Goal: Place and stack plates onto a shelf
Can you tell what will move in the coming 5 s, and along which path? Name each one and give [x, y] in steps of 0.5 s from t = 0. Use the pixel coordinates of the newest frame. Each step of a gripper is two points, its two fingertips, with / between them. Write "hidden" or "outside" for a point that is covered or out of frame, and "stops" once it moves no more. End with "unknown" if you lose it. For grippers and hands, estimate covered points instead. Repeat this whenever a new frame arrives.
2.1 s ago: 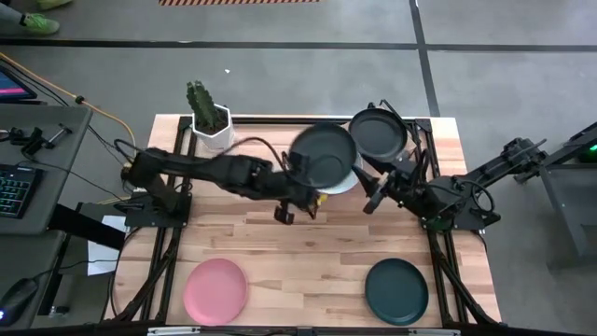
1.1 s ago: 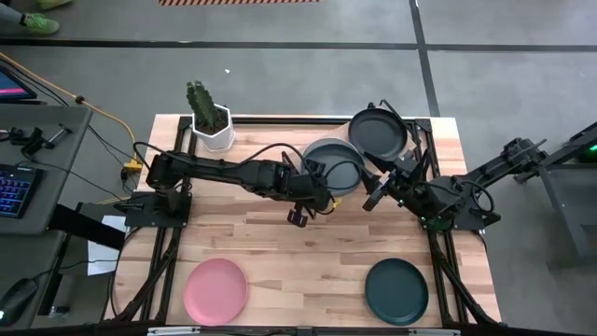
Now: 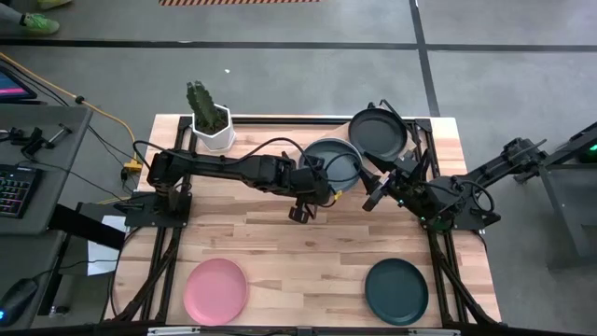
robot's left gripper: [321, 190]/[321, 192] [321, 182]/[319, 192] [294, 157]/[296, 170] [269, 169]/[269, 180] stops
robot's right gripper: [355, 163]/[363, 154] [355, 163]/[363, 154] [355, 163]/[363, 154] [343, 187]/[347, 175] [341, 192]/[343, 179] [341, 192]/[343, 179] [341, 191]/[343, 179] [341, 193]/[343, 180] [342, 223]/[340, 211] [383, 260]/[387, 250] [397, 269]/[401, 259]

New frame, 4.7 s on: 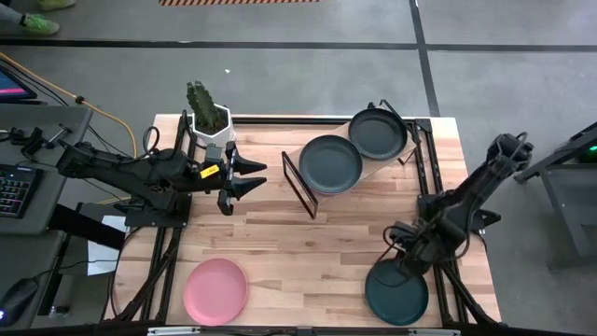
dark teal plate: [396, 292] [396, 292] [395, 291] [393, 289] [391, 291] [382, 298] [348, 264] [336, 148] [354, 140] [373, 132] [379, 131]
robot's right gripper: [395, 258]/[400, 248] [398, 263]/[403, 253] [397, 263]/[401, 253] [395, 265]/[398, 258] [397, 265]/[397, 265] [398, 273]/[398, 273] [353, 250]/[353, 250] [376, 128]/[376, 128] [422, 132]/[422, 132] [410, 139]/[410, 139] [405, 142]/[405, 142]

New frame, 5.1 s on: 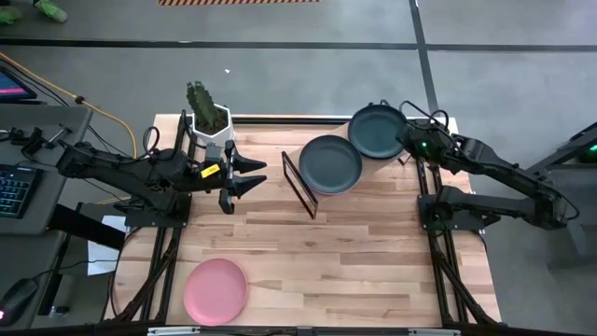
pink plate: [215, 292] [215, 292] [215, 292] [215, 292] [215, 292] [215, 292] [215, 292] [215, 292] [219, 293] [223, 294] [276, 219]
robot's left gripper: [267, 165]/[267, 177] [267, 164]/[267, 175] [267, 164]/[267, 175] [266, 163]/[267, 174] [266, 161]/[267, 172] [252, 221]/[252, 231] [234, 256]/[228, 266] [236, 260]/[230, 269] [235, 263]/[231, 270] [233, 263]/[233, 263] [260, 195]/[260, 195]
robot's right gripper: [404, 143]/[404, 143] [402, 135]/[410, 141] [394, 131]/[400, 132] [364, 154]/[364, 154] [363, 155]/[364, 154] [362, 155]/[362, 155] [354, 160]/[354, 160] [352, 165]/[352, 165] stops

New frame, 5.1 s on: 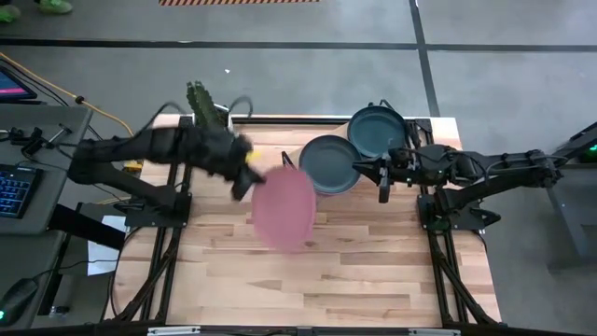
pink plate: [284, 208] [327, 158] [332, 159] stops
robot's left gripper: [266, 181]/[266, 181] [304, 136]/[304, 136] [308, 139]/[308, 139] [307, 139]/[309, 141] [308, 121]/[314, 126] [306, 120]/[311, 129] [262, 167]/[262, 179] [250, 161]/[248, 173] [254, 160]/[252, 172] [242, 166]/[242, 166] [232, 175]/[232, 175]
robot's right gripper: [352, 166]/[353, 166] [366, 145]/[367, 144] [365, 150]/[365, 149] [365, 151]/[365, 150] stops

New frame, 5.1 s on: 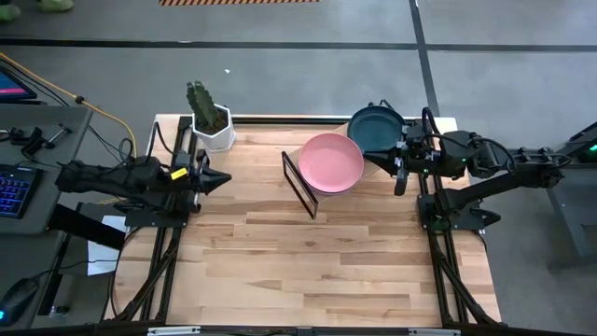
robot's left gripper: [232, 177]/[232, 177] [228, 180]/[228, 180] [230, 185]/[230, 185] [234, 189]/[234, 189] [235, 196]/[235, 196] stops
robot's right gripper: [364, 155]/[364, 154] [364, 155]/[364, 154] [364, 156]/[364, 156] [365, 159]/[365, 158] [372, 159]/[373, 158] [377, 158]/[377, 157] [379, 175]/[379, 175] [388, 182]/[388, 182] [382, 186]/[382, 186] [381, 190]/[381, 190] [377, 193]/[377, 193]

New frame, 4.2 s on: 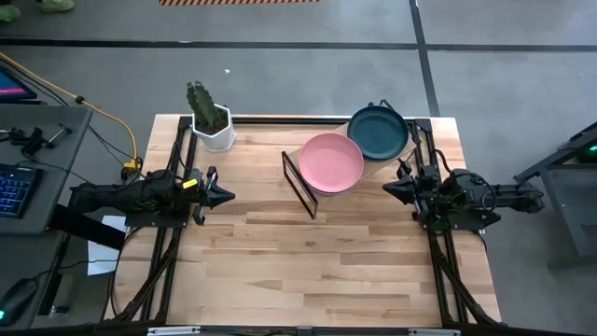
robot's right gripper: [383, 187]/[383, 187] [380, 191]/[380, 191] [376, 195]/[376, 195] stops

